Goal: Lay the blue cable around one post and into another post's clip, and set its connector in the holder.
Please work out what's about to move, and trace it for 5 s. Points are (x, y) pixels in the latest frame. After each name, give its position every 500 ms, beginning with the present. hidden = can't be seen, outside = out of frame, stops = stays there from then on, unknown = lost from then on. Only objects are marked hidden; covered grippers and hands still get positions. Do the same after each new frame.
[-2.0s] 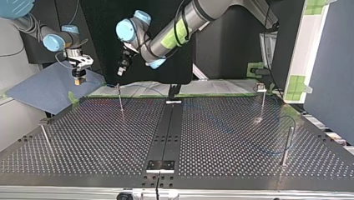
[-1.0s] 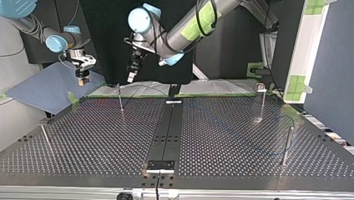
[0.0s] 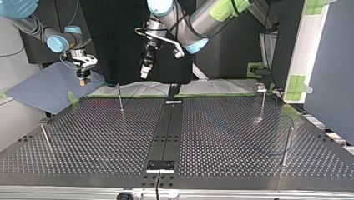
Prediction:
blue cable with connector: (217, 121) (217, 121) (217, 121) (217, 121) (217, 121) (215, 121) (212, 120) (209, 119) (205, 117) (199, 116) (195, 115)
robot's left gripper: (144, 75) (157, 77) (168, 73) (174, 62) (183, 52) (191, 41) (198, 32) stops
robot's right gripper: (85, 81) (86, 82) (87, 82) (88, 82) (87, 83) (80, 86) (79, 93) (78, 102) (78, 108) (74, 114) (67, 115)

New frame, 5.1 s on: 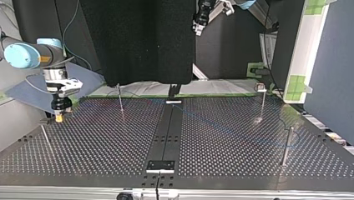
blue cable with connector: (194, 115) (191, 114) (189, 114) (187, 113) stops
robot's left gripper: (198, 32) (198, 33) (199, 34) (198, 36) (199, 36) (201, 35) (202, 35) (203, 36) stops
robot's right gripper: (64, 116) (55, 116) (50, 113) (44, 110) (36, 109) (42, 109) (45, 114) (41, 114) (43, 115) (46, 116) (46, 117)

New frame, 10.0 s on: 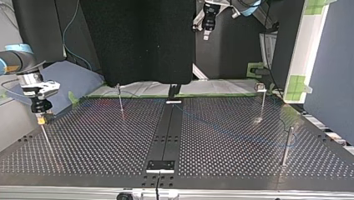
robot's right gripper: (45, 118) (45, 118) (45, 118) (44, 119) (44, 119) (42, 119) (37, 118) (30, 114) (27, 109) (28, 100) (43, 95)

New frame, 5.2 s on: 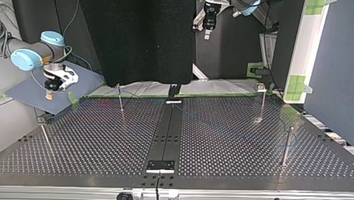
robot's left gripper: (207, 36) (206, 36) (205, 37) (194, 44) (194, 50) (202, 51) (208, 50) (209, 48) (206, 50) (213, 49) (217, 49)
robot's right gripper: (52, 93) (68, 95) (87, 100) (109, 99) (129, 88) (147, 76) (160, 62) (151, 64) (161, 57) (164, 58) (161, 60)

